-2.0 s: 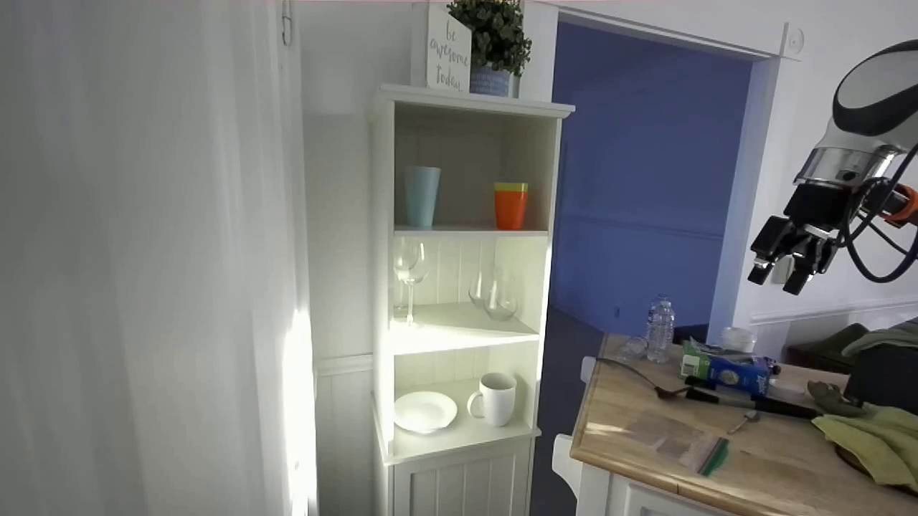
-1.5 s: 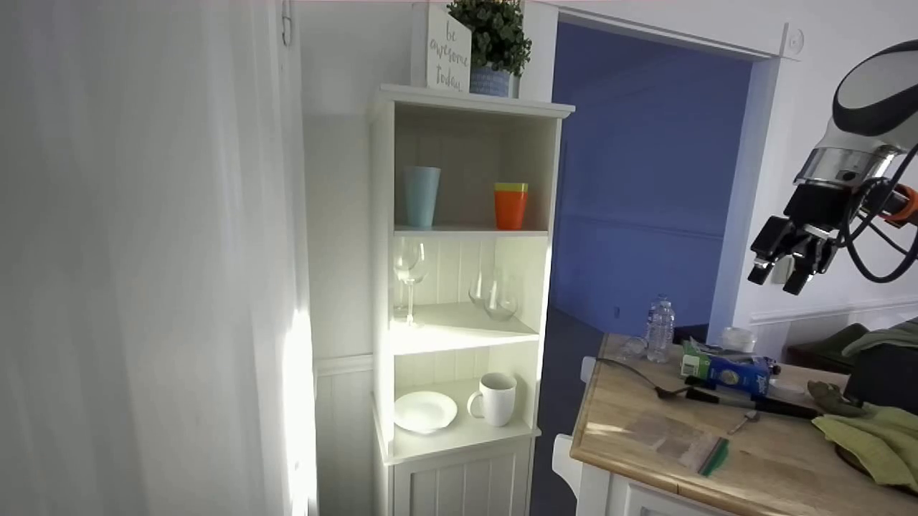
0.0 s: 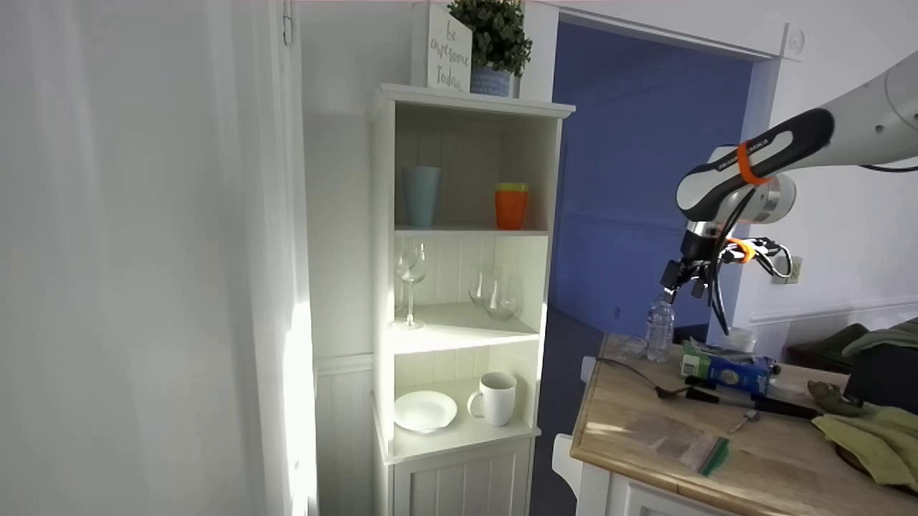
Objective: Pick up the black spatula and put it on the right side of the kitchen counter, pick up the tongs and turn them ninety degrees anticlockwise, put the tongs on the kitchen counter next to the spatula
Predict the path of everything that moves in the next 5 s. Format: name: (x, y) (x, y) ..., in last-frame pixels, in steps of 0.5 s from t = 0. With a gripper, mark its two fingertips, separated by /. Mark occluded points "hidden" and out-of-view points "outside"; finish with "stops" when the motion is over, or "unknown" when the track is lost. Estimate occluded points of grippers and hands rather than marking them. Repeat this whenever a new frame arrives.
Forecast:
gripper: (696, 297)/(670, 303) (692, 307)/(667, 314) (690, 306)/(666, 313) (683, 322)/(659, 328) (677, 347)/(653, 354) (678, 366)/(652, 371) (667, 373)/(641, 378) (660, 378)/(638, 382) (649, 380)/(639, 382) stops

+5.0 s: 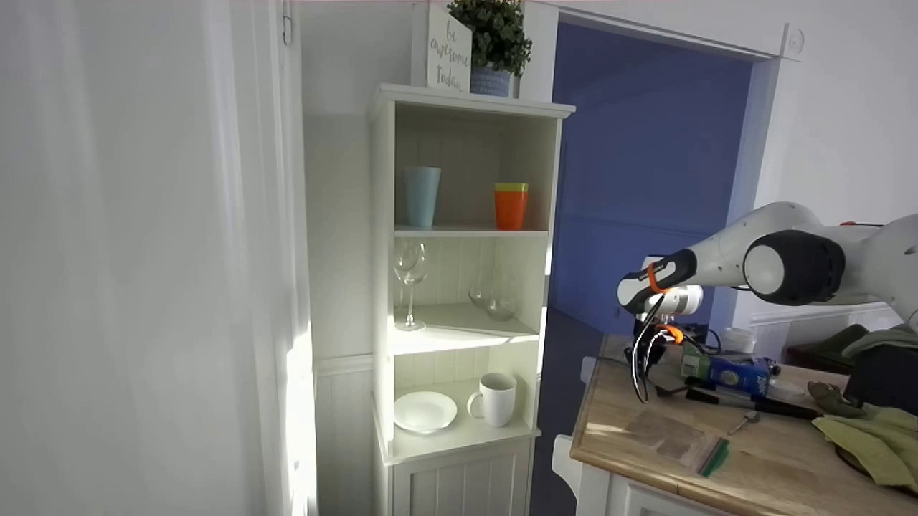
black spatula: (648, 380) (673, 364) (709, 347) (749, 325) (776, 332) (786, 352) (794, 376) (803, 391) (804, 398) (802, 405) (813, 414)
gripper: (644, 378)/(640, 379) (656, 366)/(652, 367) (693, 351)/(688, 352) (732, 327)/(727, 327) (761, 329)/(754, 328) (769, 347)/(760, 345) (794, 378)/(784, 376) (809, 394)/(799, 393) (806, 396)/(796, 394) (801, 403)/(792, 402) (816, 413)/(806, 413)

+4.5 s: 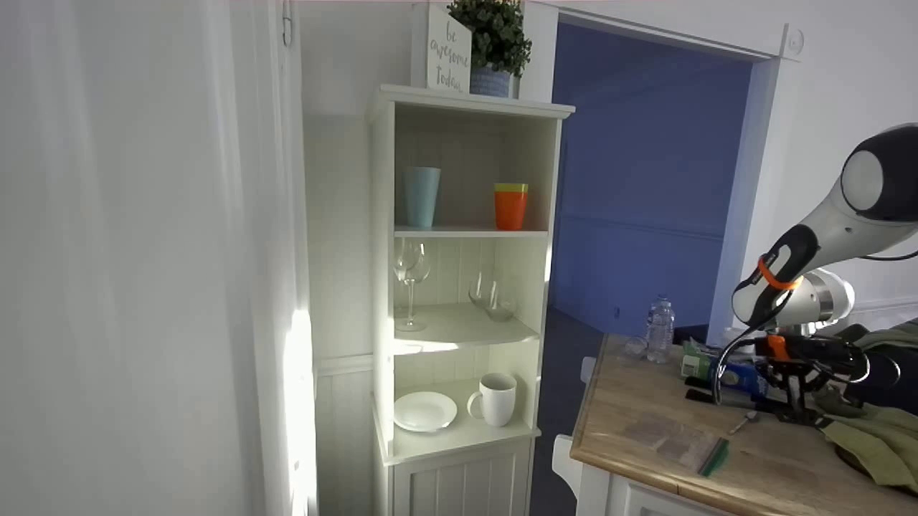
black spatula: (802, 406) (814, 415) (820, 423) stops
gripper: (802, 404)/(792, 403) (816, 414)/(807, 414) (820, 424)/(810, 423) (831, 425)/(805, 424) (834, 408)/(784, 407) (782, 405)/(734, 396) (757, 416)/(711, 401) (758, 416)/(713, 402) (773, 410)/(728, 402) (807, 387)/(767, 390) (795, 375)/(766, 382)

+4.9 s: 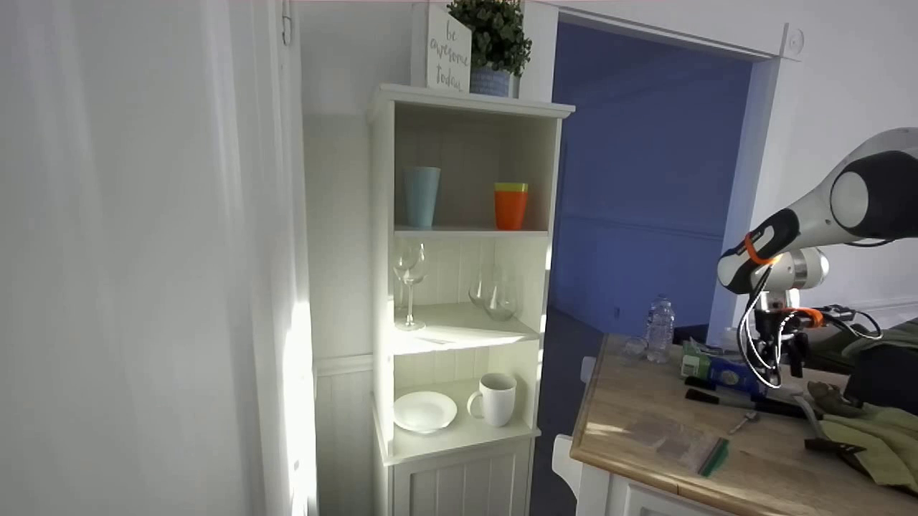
black tongs: (749, 400) (749, 400) (749, 400) (749, 400) (749, 400) (748, 400) (747, 398) (744, 394) (736, 386) (736, 381) (743, 374)
gripper: (798, 376)/(767, 382) (794, 375)/(766, 382) (791, 381)/(777, 392) (783, 393)/(781, 407) (779, 398)/(781, 413) (778, 405)/(782, 419) (779, 407)/(781, 414) (775, 406)/(776, 410) (763, 401)/(765, 406) (759, 396)/(762, 400) (746, 384)/(750, 388)

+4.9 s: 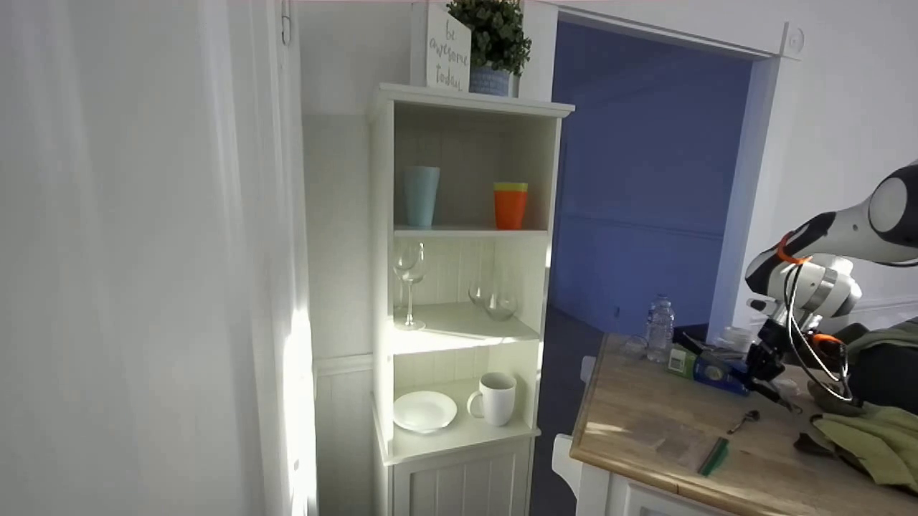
black tongs: (740, 376) (751, 368) (758, 361) (756, 358) (759, 362) (765, 374) (770, 387) (778, 401) (783, 414) (786, 417) (790, 419)
gripper: (748, 387)/(751, 391) (749, 376)/(752, 380) (767, 373)/(770, 377) (764, 363)/(768, 368) (770, 365)/(775, 371) (768, 372)/(774, 378) (771, 389)/(781, 395) (783, 394)/(795, 398) (776, 406)/(788, 409) (778, 409)/(790, 413) (783, 410)/(795, 413)

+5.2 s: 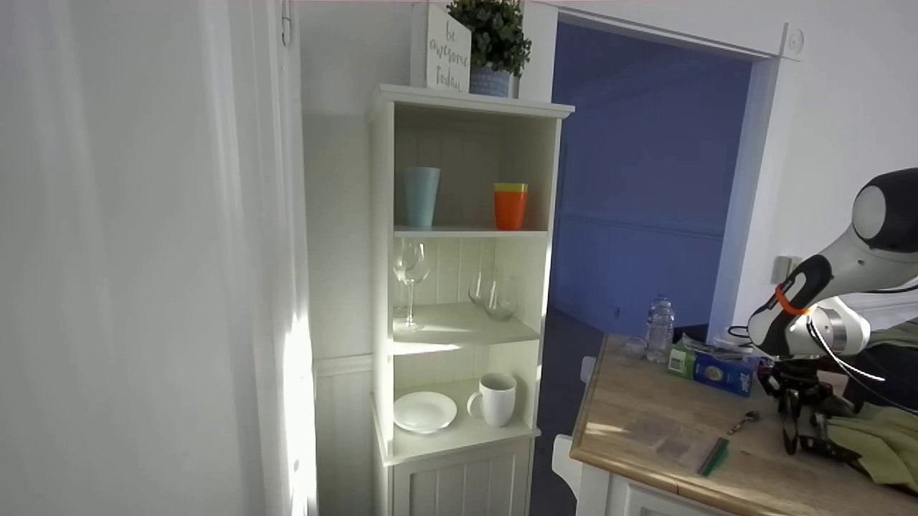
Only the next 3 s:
gripper: (783, 410)/(797, 414) (778, 409)/(799, 413) (772, 404)/(802, 411) (769, 399)/(799, 406) (760, 388)/(802, 400) (763, 373)/(813, 389) (773, 371)/(826, 387)

